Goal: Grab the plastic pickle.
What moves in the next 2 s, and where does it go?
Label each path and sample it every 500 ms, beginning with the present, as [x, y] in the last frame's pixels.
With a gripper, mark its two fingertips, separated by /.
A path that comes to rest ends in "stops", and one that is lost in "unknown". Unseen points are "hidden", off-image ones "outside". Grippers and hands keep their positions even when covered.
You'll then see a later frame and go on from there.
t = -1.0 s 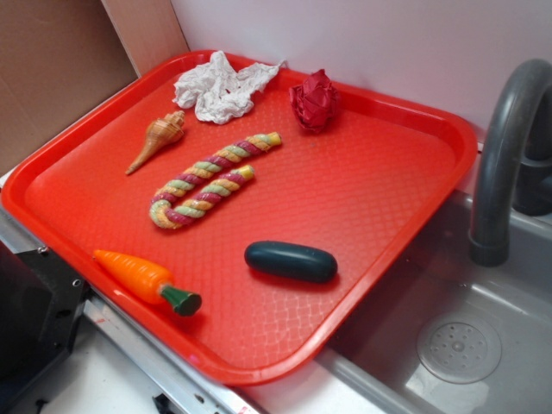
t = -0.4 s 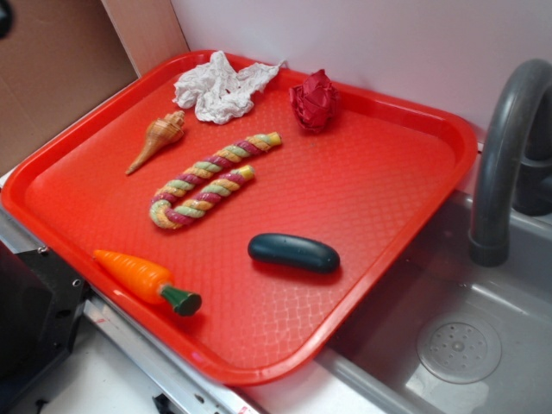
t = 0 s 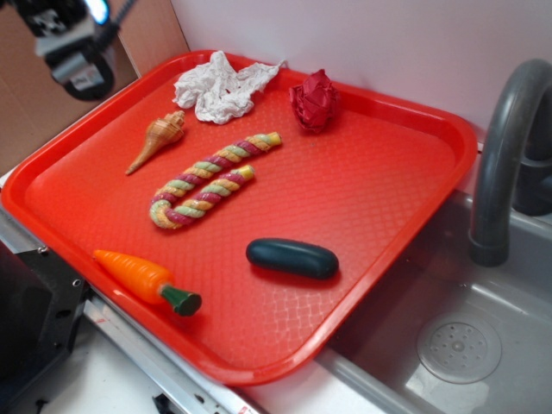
dark green plastic pickle: [292, 258] [292, 259] [292, 259] [270, 212] [249, 165]
black robot gripper: [87, 86]/[105, 47] [219, 219]/[234, 167] [275, 284]/[288, 233] [258, 238]/[269, 192] [240, 192]/[250, 152]

